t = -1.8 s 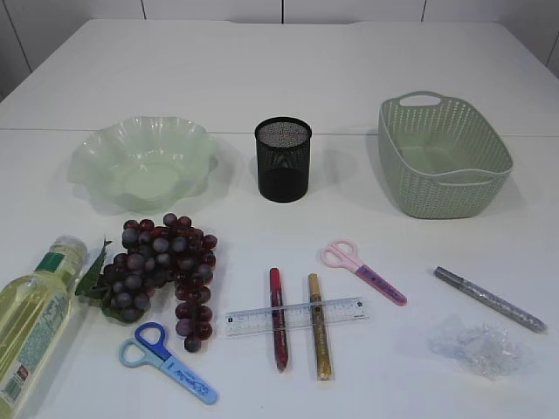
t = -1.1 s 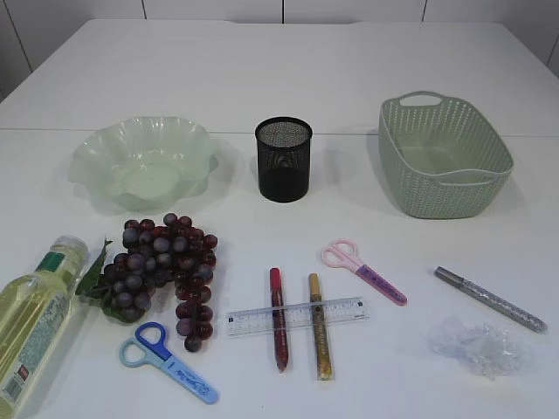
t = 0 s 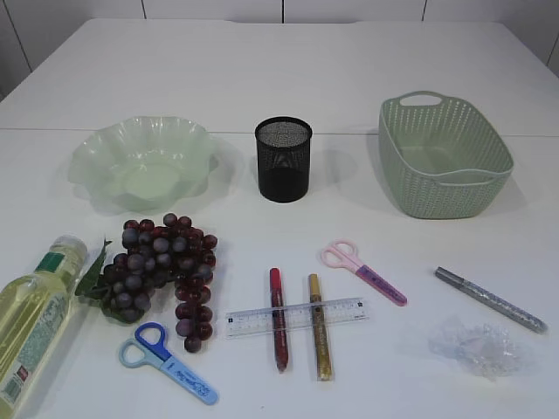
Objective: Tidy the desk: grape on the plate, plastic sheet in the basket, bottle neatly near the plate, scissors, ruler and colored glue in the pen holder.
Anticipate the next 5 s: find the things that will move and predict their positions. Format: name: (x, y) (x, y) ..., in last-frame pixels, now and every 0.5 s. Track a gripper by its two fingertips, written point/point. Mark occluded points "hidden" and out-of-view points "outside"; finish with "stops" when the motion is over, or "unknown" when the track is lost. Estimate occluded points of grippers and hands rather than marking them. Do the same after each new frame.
robot's left gripper: outside outside outside outside (124, 191)/(160, 186) (197, 249)/(225, 227) (172, 263)/(201, 243) (167, 266)/(207, 241) (184, 275)/(220, 248) (193, 276)/(222, 254) (203, 268)/(213, 261)

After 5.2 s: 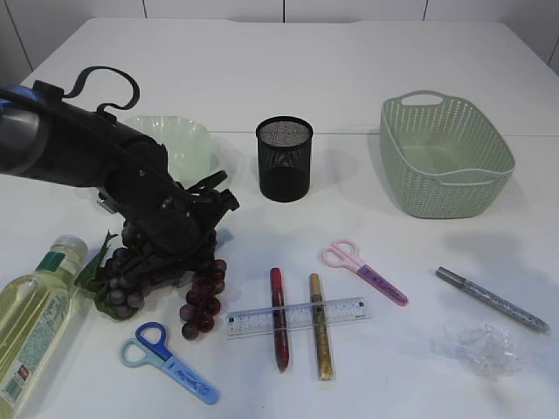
bunch of purple grapes: (158, 273) (156, 266) (162, 218) (161, 145) (122, 98) (131, 110) (139, 122) (147, 147) (146, 161) stops
robot's left gripper: (206, 266)/(211, 262) (202, 251)/(206, 248) (186, 191)/(191, 188) (156, 102)/(161, 99) outside (139, 2)/(143, 0) (154, 74)/(159, 72) (112, 91)/(155, 84) (101, 129)/(139, 135) (55, 146)/(91, 154) (5, 199)/(34, 206)
robot's right gripper: outside outside outside outside outside outside outside outside outside outside (511, 334)/(553, 310)

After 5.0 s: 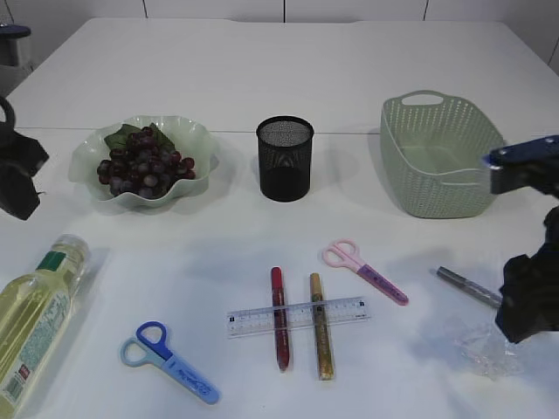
crumpled clear plastic sheet: (481, 348) (489, 351) (508, 355) (516, 362) (526, 370) (523, 370) (517, 371) (510, 359) (493, 278) (462, 140) (454, 125)
robot's left gripper: (5, 199)/(34, 206) outside/(13, 219) outside/(14, 218) outside/(14, 217) outside/(15, 217) outside/(16, 215) outside/(18, 213) outside/(18, 212) outside/(18, 212) outside/(20, 212) outside/(19, 219)
robot's right gripper: (511, 334)/(553, 310) (475, 348)/(514, 316) (465, 364)/(502, 332) (470, 372)/(506, 340) (492, 383)/(529, 350) (491, 375)/(524, 346) (497, 370)/(519, 351) (504, 362)/(511, 357) (482, 270)/(489, 265) (459, 109)/(467, 106) (441, 113)/(467, 106)

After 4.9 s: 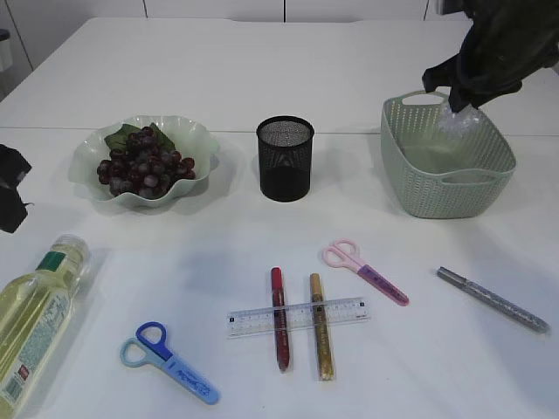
crumpled clear plastic sheet: (459, 118) (428, 160) stops
bottle of yellow liquid: (33, 328) (33, 328) (33, 328) (33, 328) (33, 328) (33, 328) (34, 328) (36, 329) (37, 329) (44, 321) (24, 278)
robot's left gripper: outside/(19, 219) outside/(19, 219) outside/(10, 216) outside/(10, 226) outside/(16, 314) outside/(46, 319) outside/(45, 338) outside/(52, 347) (8, 338)/(45, 345) (23, 330)/(62, 334) (5, 291)/(44, 293)
robot's right gripper: (450, 105)/(467, 101) (429, 128)/(473, 120) (460, 115)/(512, 110) (525, 241)/outside (539, 262)/outside (537, 262)/outside (537, 261)/outside (535, 258)/outside (535, 258)/outside (534, 257)/outside (535, 253)/outside

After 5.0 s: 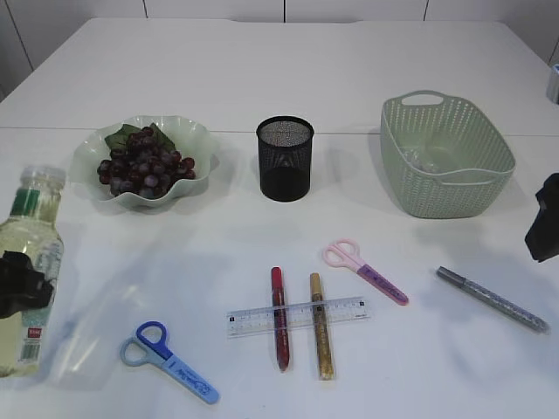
bottle of yellow liquid: (24, 278) (29, 184) (80, 181) (119, 200) (138, 197) (154, 194) (159, 198) (156, 204) stops
robot's left gripper: (5, 291)/(44, 293) (17, 196)/(55, 203) (78, 187)/(110, 198) (118, 208)/(147, 217) (140, 213)/(166, 222) (153, 202)/(179, 211) (158, 206)/(191, 220) (158, 208)/(195, 225) (146, 144)/(187, 163) (116, 71)/(152, 85) (60, 105)/(88, 110)
robot's right gripper: (535, 253)/outside (534, 252)/outside (534, 252)/outside (533, 252)/outside (533, 250)/outside (532, 250)/outside (532, 248)/outside (532, 248)/outside (532, 248)/outside (532, 248)/outside (524, 248)/outside

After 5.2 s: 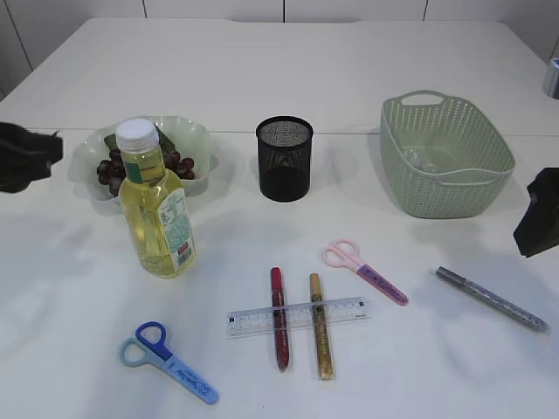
pink scissors: (363, 271) (363, 271) (363, 271) (363, 271) (363, 271) (363, 271) (363, 271) (364, 272) (365, 275) (363, 270) (352, 244)
robot's left gripper: (31, 151)/(60, 153) outside outside outside outside stops
robot's right gripper: (522, 248)/outside (524, 253)/outside (449, 186)/(501, 175) (372, 234)/(409, 213) (364, 264)/(392, 245) (344, 272)/(371, 254) (340, 277)/(366, 258) (343, 284)/(368, 265) (347, 281)/(363, 269) (349, 277)/(360, 269) (337, 222)/(350, 217)

